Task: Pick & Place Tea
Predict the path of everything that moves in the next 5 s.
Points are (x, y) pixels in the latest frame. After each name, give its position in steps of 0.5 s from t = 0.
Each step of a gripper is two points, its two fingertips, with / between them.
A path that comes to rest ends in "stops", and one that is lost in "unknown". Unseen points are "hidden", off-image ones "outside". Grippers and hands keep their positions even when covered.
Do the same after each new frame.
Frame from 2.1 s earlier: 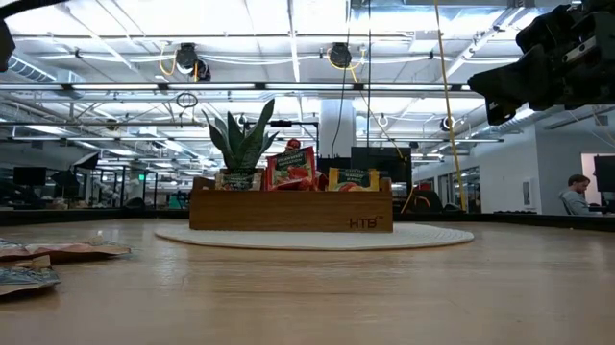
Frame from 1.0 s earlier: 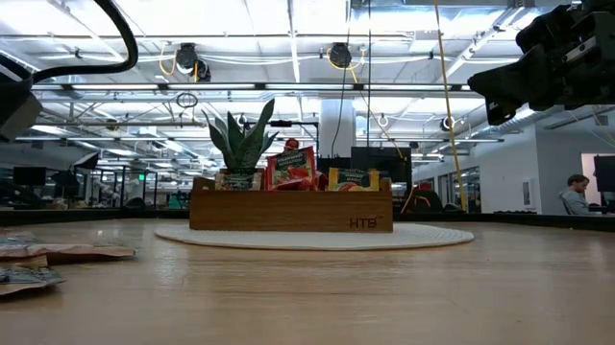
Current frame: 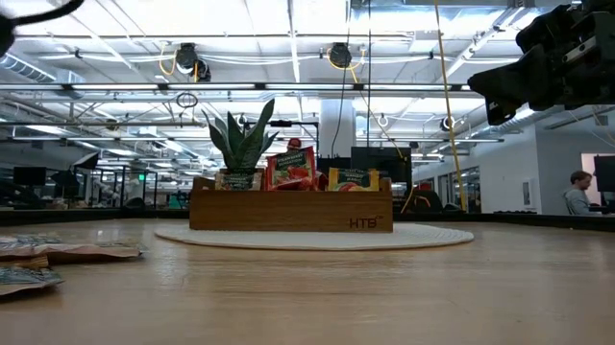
peach-colored tea packet: hidden hidden hidden hidden hidden (183, 99) (240, 142) (240, 157) (242, 166) (238, 182) (238, 182)
peach-colored tea packet: (7, 279) (7, 279) (7, 279) (7, 279) (62, 292) stops
robot's left gripper: outside outside outside outside outside (170, 130)/(170, 130) (227, 153)/(227, 153) (229, 173)/(230, 173) (230, 178)/(238, 176) (234, 162)/(252, 155) (235, 122)/(239, 117)

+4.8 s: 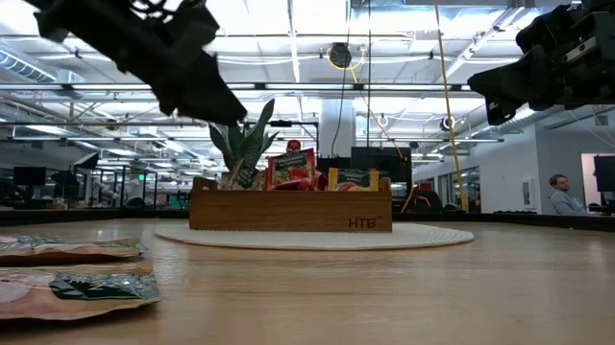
robot's left gripper: (242, 122)/(250, 116) (252, 132)/(249, 134) (257, 155)/(249, 165) (250, 167)/(240, 176) (247, 170)/(244, 172) (246, 166)/(246, 166) (246, 165)/(246, 165) (240, 166)/(240, 166) (239, 176)/(239, 177) (239, 167)/(240, 171) (213, 155)/(212, 157)

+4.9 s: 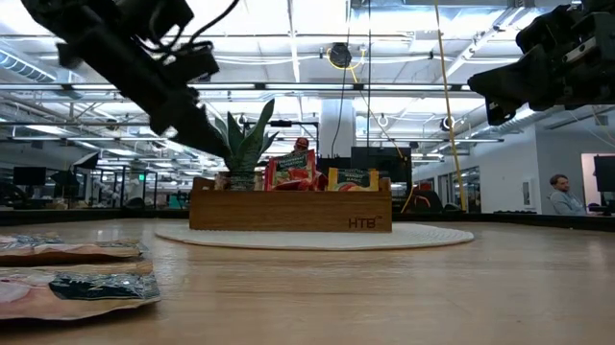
peach-colored tea packet: (10, 242) (10, 242) (10, 242) (10, 242) (10, 243) (16, 245) (66, 210) (200, 104) (217, 136) (230, 146) (234, 160)
peach-colored tea packet: (64, 252) (64, 252) (64, 252) (64, 252) (74, 254) (94, 255) (101, 255) stops
robot's left gripper: (231, 151)/(232, 156) (20, 190)/outside outside outside outside outside (39, 210)/(39, 209) (184, 95)/(184, 95) (199, 125)/(199, 125) (215, 144)/(215, 144) (220, 154)/(220, 154)

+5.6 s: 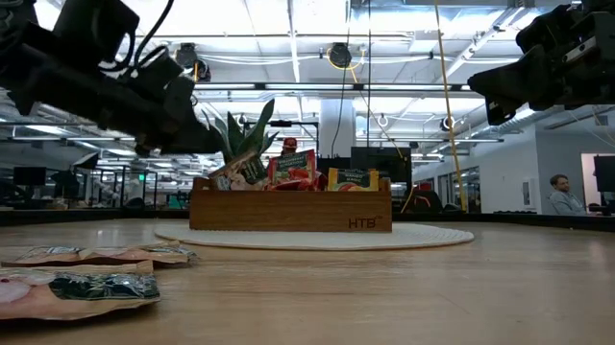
peach-colored tea packet: (239, 176) (239, 176) (239, 176) (239, 176) (238, 175) (239, 167) (247, 149) (230, 157) (229, 165) (234, 177) (239, 185)
robot's left gripper: (222, 149)/(227, 147) (240, 146)/(242, 143) (246, 159)/(246, 157) (256, 166)/(255, 163) (260, 161)/(259, 159) (269, 132)/(269, 132) (261, 119)/(261, 119) (240, 125)/(240, 125) (242, 138)/(242, 138) (251, 151)/(251, 151) (253, 159)/(254, 159)

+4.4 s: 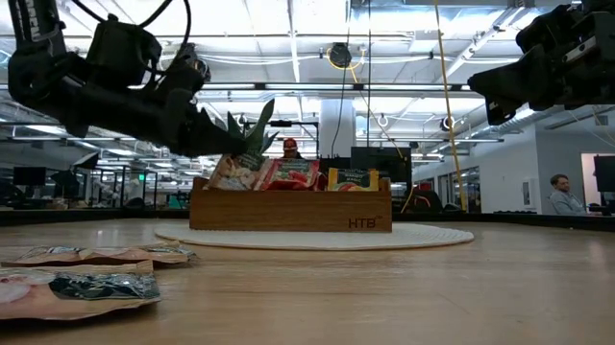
peach-colored tea packet: (234, 175) (238, 185) (240, 185) (237, 187) (237, 188) (237, 191) (236, 195) (239, 192) stops
robot's left gripper: (250, 146)/(250, 146) (253, 160)/(253, 160) (249, 161)/(251, 160) (249, 155)/(253, 154) (256, 149)/(257, 149) (239, 173)/(239, 173) (239, 200)/(239, 200) (249, 188)/(250, 188) (283, 143)/(283, 143) (293, 183)/(293, 184) (301, 198)/(301, 198)

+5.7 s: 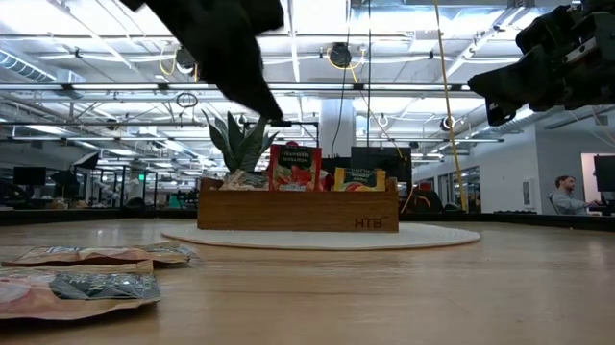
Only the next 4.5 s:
peach-colored tea packet: (101, 255) (101, 255) (112, 254) (131, 253) (152, 252) (144, 244) (60, 249) (48, 248) (36, 246) (24, 244)
peach-colored tea packet: (62, 292) (62, 292) (62, 292) (68, 296) (77, 301) (77, 301) (98, 286) stops
robot's left gripper: (285, 124)/(285, 123) (183, 81)/(173, 65) (54, 254)/outside (124, 254)/(21, 294) (114, 207)/(52, 214) (194, 254)/(176, 264) (107, 242)/(90, 263) (88, 225)/(97, 243) (28, 253)/(47, 278) outside

